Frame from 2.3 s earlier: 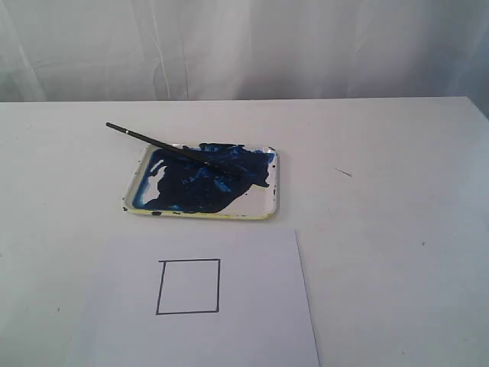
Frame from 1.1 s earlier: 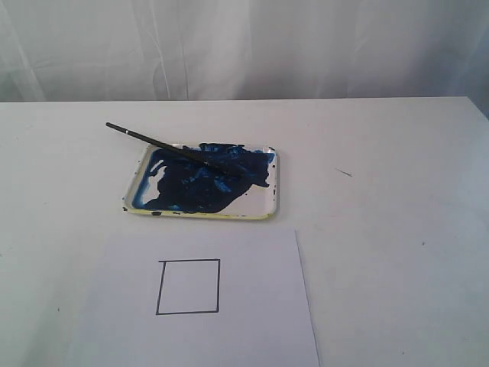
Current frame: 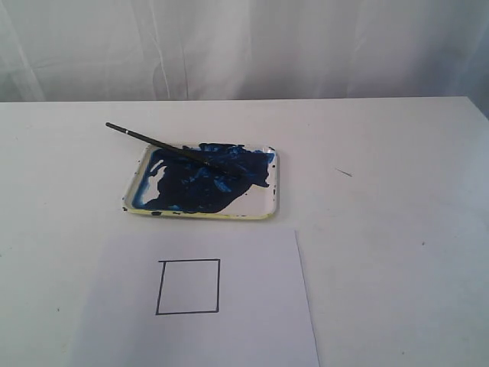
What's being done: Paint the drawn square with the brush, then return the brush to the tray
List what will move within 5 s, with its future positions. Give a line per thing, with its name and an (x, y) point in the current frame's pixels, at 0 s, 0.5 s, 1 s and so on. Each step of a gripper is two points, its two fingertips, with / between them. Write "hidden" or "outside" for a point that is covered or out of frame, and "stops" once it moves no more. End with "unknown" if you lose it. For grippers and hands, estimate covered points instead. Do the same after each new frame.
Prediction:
robot's left gripper: outside outside outside (13, 128)/(16, 128) (36, 127)/(38, 127) (37, 127)/(40, 128) (37, 125)/(40, 126) (37, 125)/(40, 126) (45, 128)/(47, 128) (79, 122)/(94, 132) (117, 119)/(122, 152)
robot's right gripper: outside (438, 86)/(439, 86) (359, 157)/(359, 157) (310, 220)/(314, 210) (296, 232)/(303, 206) (295, 259)/(302, 224) (297, 257)/(303, 226) (301, 258)/(306, 227) stops

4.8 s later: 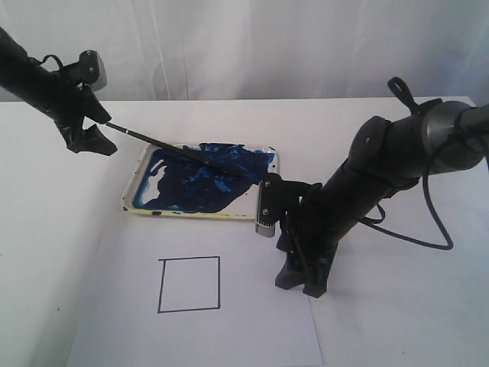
black paintbrush: (173, 150) (173, 150) (173, 150) (173, 150) (173, 150) (173, 149) (173, 149) (166, 154) (155, 162) stops
robot's left gripper: (107, 122)/(115, 151) (129, 113)/(134, 148) (129, 119)/(136, 147) (134, 122)/(140, 148) (131, 132)/(140, 154) (135, 117)/(147, 136) (142, 105)/(163, 121) (142, 127)/(160, 144) (134, 122)/(150, 140) (117, 131)/(120, 156) (124, 144)/(121, 172)

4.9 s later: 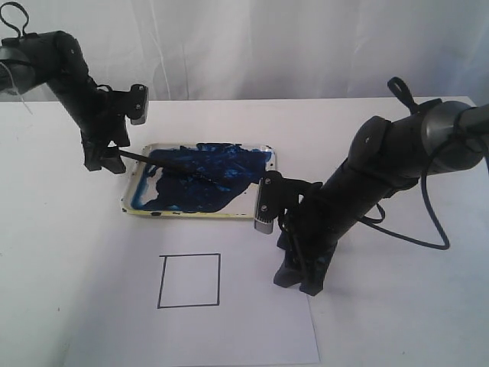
black paintbrush: (155, 162) (155, 162) (155, 162) (151, 155) (145, 143) (135, 137) (108, 156) (87, 176) (95, 197) (103, 217) (110, 234)
robot's left gripper: (123, 143)/(121, 171) (123, 146)/(120, 171) (123, 149)/(121, 165) (123, 150)/(122, 162) (123, 152)/(122, 160) (92, 120)/(89, 128) (69, 125)/(68, 135) (3, 171)/(2, 185) (21, 189)/(20, 203) (36, 218)/(33, 233) (44, 217)/(41, 232)

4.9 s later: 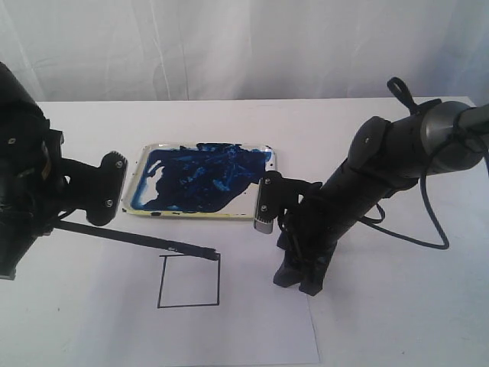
black paintbrush: (109, 234) (110, 236) (109, 239) (105, 239) (89, 240) (90, 236) (94, 232) (84, 234) (86, 226) (105, 224) (109, 233)
robot's left gripper: (42, 215)/(39, 230) (49, 217)/(46, 231) (53, 221)/(50, 235) (42, 220)/(39, 234) (23, 217)/(19, 231) (7, 208)/(2, 222) (34, 210)/(31, 224) (10, 214)/(5, 228) (6, 198)/(3, 213) (36, 205)/(32, 219) (52, 212)/(49, 226)

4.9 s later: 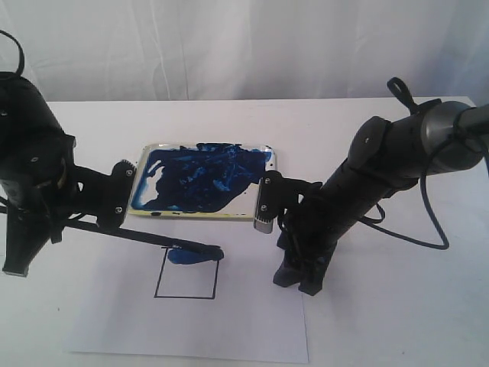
black paintbrush: (111, 232) (100, 236) (90, 241) (79, 245) (90, 215) (107, 242) (87, 240) (77, 237) (103, 232) (104, 248) (98, 255)
robot's left gripper: (51, 213)/(48, 227) (52, 218)/(49, 232) (40, 219)/(37, 233) (9, 216)/(3, 230) (13, 192)/(10, 207) (46, 222)/(42, 235) (27, 225)/(22, 238) outside (33, 212)/(29, 226) (45, 228)/(41, 241) (37, 236)/(32, 249)

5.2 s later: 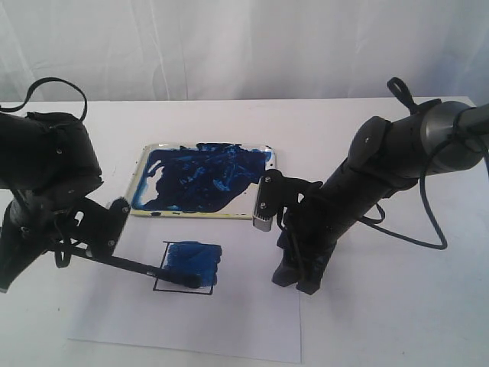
black paintbrush: (94, 255) (70, 248) (82, 248) (94, 249) (98, 250) (97, 253) (87, 250) (76, 245) (73, 235) (75, 224) (76, 213)
robot's left gripper: (29, 232)/(23, 245) outside (8, 200)/(3, 215) (37, 220)/(31, 234) (47, 224)/(41, 237) (42, 229)/(36, 241) (26, 219)/(19, 232) (11, 216)/(5, 229) outside outside (6, 181)/(1, 195)

